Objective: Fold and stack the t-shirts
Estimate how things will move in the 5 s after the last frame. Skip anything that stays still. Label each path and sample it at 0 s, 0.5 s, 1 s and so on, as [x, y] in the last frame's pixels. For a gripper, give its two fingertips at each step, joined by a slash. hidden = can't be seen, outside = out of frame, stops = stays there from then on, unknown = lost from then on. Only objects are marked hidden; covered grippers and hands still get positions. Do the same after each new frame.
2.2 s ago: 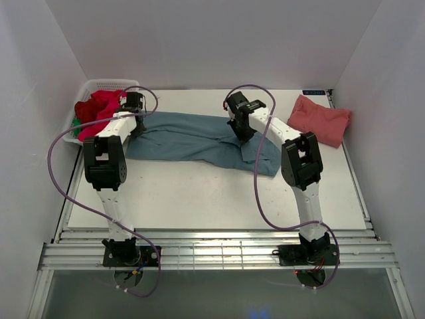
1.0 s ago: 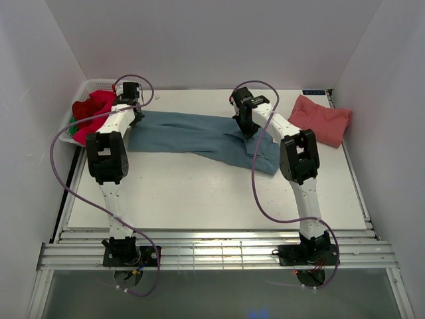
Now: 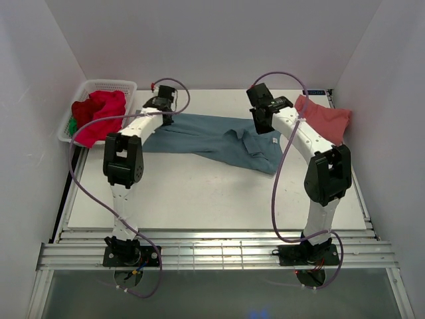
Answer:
blue-gray t-shirt: [207, 139] [206, 139] [204, 140] [205, 142] [209, 143] [213, 145] [214, 145] [213, 145] stops
robot's left gripper: [160, 124]/[162, 124] [168, 143]/[168, 143] [168, 144]/[168, 144] [170, 153]/[170, 153] [181, 159]/[181, 159] [183, 146]/[183, 146] [197, 144]/[197, 144] [191, 160]/[191, 160] [185, 165]/[185, 165] stops
robot's right gripper: [266, 131]/[266, 131] [268, 163]/[268, 163] [270, 168]/[270, 168] [282, 161]/[282, 161] [294, 155]/[294, 155] [282, 136]/[288, 135] [259, 146]/[266, 145] [262, 147]/[263, 146] [263, 138]/[266, 137] [259, 155]/[264, 154] [257, 150]/[263, 149]

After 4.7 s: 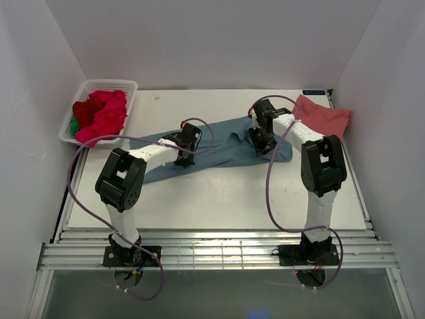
robot's left gripper: [185, 165]/[185, 165] [185, 165]/[185, 165] [185, 165]/[185, 165] [185, 165]/[185, 165] [185, 165]/[185, 165] [185, 165]/[185, 165] [184, 158]/[184, 158] [179, 141]/[182, 141] [172, 150]/[178, 151] stops
robot's right gripper: [258, 155]/[264, 153] [259, 151]/[260, 150] [260, 136]/[260, 136] [259, 123]/[259, 123] [259, 112]/[259, 112] [259, 108]/[259, 108] [263, 111]/[272, 109] [258, 127]/[259, 127] [235, 139]/[237, 138] [228, 139]/[230, 139] [229, 139]/[231, 139]

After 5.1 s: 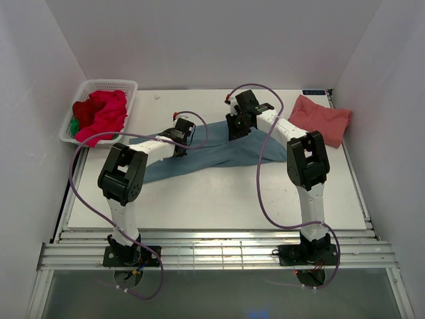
robot's left gripper: [174, 152]/[175, 152] [174, 153]/[174, 153] [170, 146]/[170, 146] [161, 141]/[162, 141] [133, 160]/[141, 158] [131, 161]/[139, 158] [129, 159]/[135, 157] [132, 162]/[138, 160] [135, 161]/[136, 161] [131, 161]/[131, 161] [127, 157]/[127, 157]
robot's right gripper: [230, 139]/[232, 139] [234, 143]/[236, 143] [237, 148]/[239, 147] [238, 148]/[240, 147] [237, 145]/[240, 144] [238, 144]/[240, 143] [239, 141]/[242, 140] [246, 132]/[246, 132] stops

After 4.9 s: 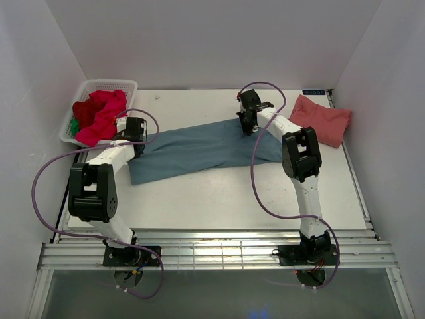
blue-gray t-shirt: [208, 148] [208, 147] [208, 146] [208, 146] [208, 146] [205, 144] [210, 144] [210, 156] [213, 160] stops
robot's left gripper: [127, 157]/[127, 157] [127, 157]/[127, 157] [122, 155]/[130, 152] [137, 132]/[137, 132] [155, 168]/[155, 168] [156, 172]/[156, 172] [168, 182]/[168, 182] [204, 202]/[204, 202] [227, 205]/[227, 205] [249, 169]/[249, 169] [222, 120]/[222, 120]
robot's right gripper: [248, 134]/[248, 134] [248, 134]/[248, 134] [248, 133]/[250, 132] [258, 112]/[259, 112] [266, 149]/[266, 149] [262, 148]/[262, 148] [261, 129]/[261, 129] [260, 121]/[260, 121] [243, 118]/[244, 118] [241, 108]/[243, 108] [264, 75]/[265, 75]

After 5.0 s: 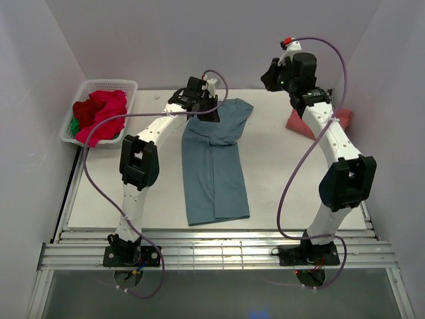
blue-gray t-shirt: [216, 161] [216, 160] [215, 158] [215, 154] [215, 152] stops
robot's left gripper: [221, 121]/[221, 121] [220, 133]/[220, 133] [217, 127]/[217, 127] [216, 120]/[216, 120] [205, 115]/[214, 115] [185, 170]/[195, 170] [179, 202]/[191, 200] [181, 217]/[191, 215] [188, 213]/[198, 211] [191, 217]/[191, 217] [194, 195]/[194, 195]
robot's right gripper: [262, 78]/[263, 77] [249, 128]/[249, 128] [249, 135]/[249, 135] [251, 147]/[251, 147] [247, 176]/[254, 174] [244, 193]/[253, 191] [243, 200]/[251, 198] [243, 207]/[250, 205] [240, 209]/[247, 207] [242, 210]/[242, 210] [239, 200]/[239, 200]

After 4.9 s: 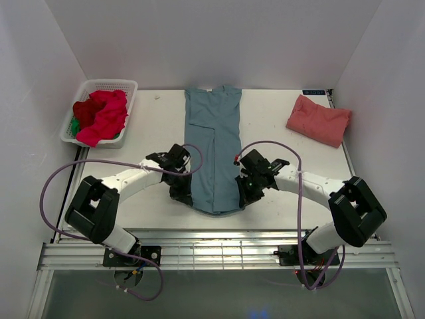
blue-gray t-shirt: [214, 150] [214, 140] [214, 133] [214, 127] [214, 124] [214, 124] [214, 124] [214, 125] [214, 127] [214, 138] [213, 146]
robot's left gripper: [192, 205]/[192, 205] [197, 174]/[197, 174] [194, 158]/[194, 158] [190, 136]/[190, 136] [191, 129]/[191, 129] [179, 98]/[190, 96] [223, 141]/[223, 141] [219, 153]/[219, 153] [217, 160]/[217, 160] [216, 177]/[216, 177] [214, 182]/[214, 182]
robot's right gripper: [241, 205]/[241, 205] [232, 179]/[232, 179] [233, 150]/[234, 150] [237, 131]/[237, 131] [236, 126]/[239, 125] [231, 113]/[245, 108] [228, 120]/[228, 120] [223, 137]/[223, 137] [222, 139]/[222, 139] [228, 128]/[228, 128] [230, 126]/[230, 126]

